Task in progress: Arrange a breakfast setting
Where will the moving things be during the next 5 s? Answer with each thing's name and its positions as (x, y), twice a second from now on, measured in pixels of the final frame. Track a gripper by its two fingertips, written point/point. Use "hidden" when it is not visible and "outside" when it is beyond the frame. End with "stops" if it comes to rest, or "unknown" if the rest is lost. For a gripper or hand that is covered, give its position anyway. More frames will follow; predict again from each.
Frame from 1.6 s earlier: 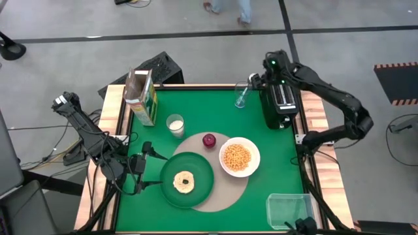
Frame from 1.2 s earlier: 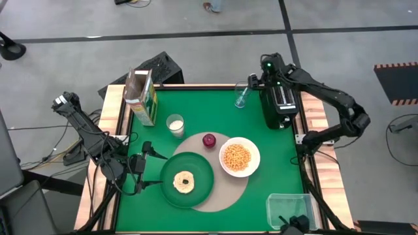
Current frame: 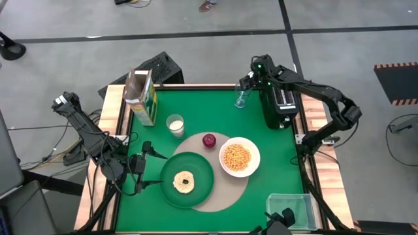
spoon with pale blue handle: (244, 92) (247, 91) (250, 90) (250, 89) (250, 88) (250, 87) (252, 86) (245, 92) (239, 130) (232, 172) (215, 187)
clear drinking glass: (242, 94) (246, 94) (250, 94) (253, 93) stops
robot's left gripper: (168, 159)/(164, 181) (168, 159)/(164, 181) (168, 160)/(164, 181) (168, 160)/(164, 181) (168, 160)/(164, 181) (168, 160)/(164, 181) (168, 160)/(164, 181) (168, 160)/(164, 181) (168, 163)/(163, 184) (169, 170)/(162, 192) (184, 175)/(179, 198)
robot's right gripper: (242, 80)/(249, 78) (244, 77)/(248, 76) (245, 77)/(246, 77) (245, 77)/(245, 77) (240, 79)/(240, 78) (243, 77)/(243, 77) (249, 71)/(250, 70) (244, 85)/(244, 85) (241, 127)/(241, 127) (240, 175)/(239, 174) (222, 191)/(222, 190)

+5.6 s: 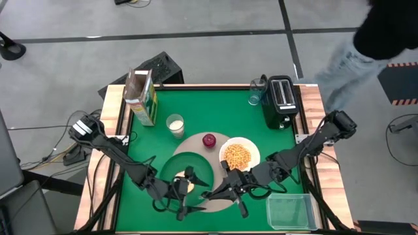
spoon with pale blue handle: (204, 195) (205, 196) (205, 195) (202, 189) (198, 178) (198, 173) (197, 168) (196, 166) (195, 166) (197, 175) (202, 193)
robot's left gripper: (209, 186)/(206, 208) (208, 193)/(207, 202) (207, 198)/(207, 199) (201, 189)/(201, 190) (199, 177)/(199, 178) (198, 169)/(198, 170) (198, 168)/(198, 169) (197, 168)/(198, 169) (197, 167)/(198, 168) (197, 169)/(199, 174) (189, 181)/(190, 194)
robot's right gripper: (210, 199)/(210, 198) (211, 200)/(211, 199) (211, 200)/(211, 198) (213, 199)/(211, 193) (218, 198)/(217, 185) (202, 185)/(205, 173) (192, 174)/(196, 164) (192, 168)/(196, 158) (191, 165)/(192, 162) (192, 168)/(192, 166) (199, 192)/(199, 191)

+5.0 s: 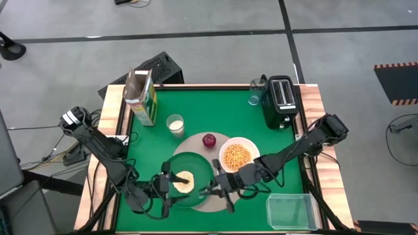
spoon with pale blue handle: (202, 193) (202, 196) (202, 199) (202, 197) (202, 196) (204, 193) (206, 186) (195, 173) (192, 165) (194, 159) (195, 157)
robot's left gripper: (189, 181)/(190, 194) (200, 189)/(197, 203) (207, 195)/(203, 207) (205, 199)/(205, 200) (207, 195)/(205, 202) (206, 196)/(206, 197) (206, 192)/(205, 193) (194, 169)/(195, 170) (192, 165)/(193, 166) (194, 162)/(194, 163) (195, 159)/(196, 160)
robot's right gripper: (199, 192)/(199, 191) (203, 202)/(202, 201) (203, 201)/(202, 199) (203, 200)/(202, 199) (201, 198)/(200, 196) (202, 198)/(200, 196) (209, 198)/(204, 189) (221, 195)/(219, 183) (206, 174)/(208, 164) (193, 165)/(197, 155) (192, 160)/(195, 153)

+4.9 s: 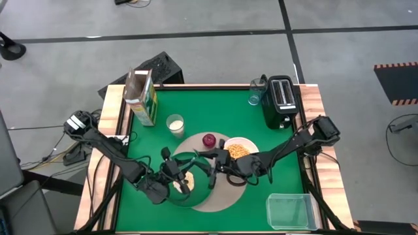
spoon with pale blue handle: (195, 157) (197, 155) (197, 155) (205, 160) (229, 162) (255, 157) (265, 158) (267, 161) (262, 164) (260, 164) (258, 163)
robot's left gripper: (194, 159)/(195, 161) (196, 157)/(197, 159) (196, 157)/(198, 160) (194, 166)/(197, 174) (190, 175)/(192, 184) stops
robot's right gripper: (193, 161)/(196, 152) (192, 156)/(193, 152) (192, 156)/(192, 155) (201, 161)/(201, 159) (226, 163)/(226, 162) (255, 157)/(255, 156) (264, 157)/(265, 157) (266, 161)/(266, 161) (260, 164)/(260, 164) (256, 162)/(257, 162) (255, 161)/(256, 162)

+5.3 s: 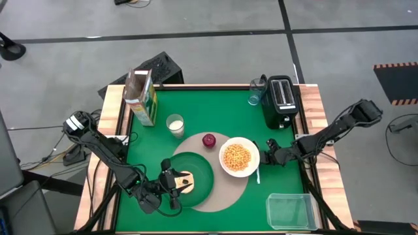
spoon with pale blue handle: (257, 163) (253, 164) (253, 164) (253, 164) (253, 164) (253, 164) (255, 165) (261, 165) (266, 166) stops
robot's right gripper: (255, 161)/(256, 161) (254, 161)/(257, 161) (256, 164)/(259, 164) (259, 170)/(262, 169) (258, 178)/(261, 176) (251, 173)/(254, 171) (251, 172)/(254, 170) (260, 171)/(261, 170) (274, 175)/(275, 174) (266, 169)/(270, 166) (266, 164)/(269, 162)

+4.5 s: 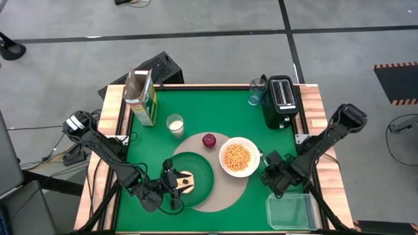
spoon with pale blue handle: (267, 166) (267, 166) (272, 165) (274, 164) (258, 167) (234, 181) (217, 188) (211, 188) (211, 187) (211, 185) (210, 179)
robot's left gripper: (191, 176)/(193, 184) (191, 176)/(193, 185) (191, 176)/(193, 185) (191, 177)/(193, 185) (192, 175)/(194, 184) (203, 182)/(203, 198) (217, 183)/(215, 199) (219, 187)/(216, 202) (218, 193)/(217, 196) (217, 193)/(217, 194) (212, 179)/(213, 180)
robot's right gripper: (266, 169)/(270, 166) (266, 164)/(269, 162) (270, 164)/(271, 164) (273, 160)/(274, 160) (258, 163)/(258, 162) (230, 182)/(230, 181) (217, 193)/(216, 192) (210, 189)/(210, 188) (211, 190)/(210, 188) (212, 192)/(208, 186) (216, 181)/(216, 174)

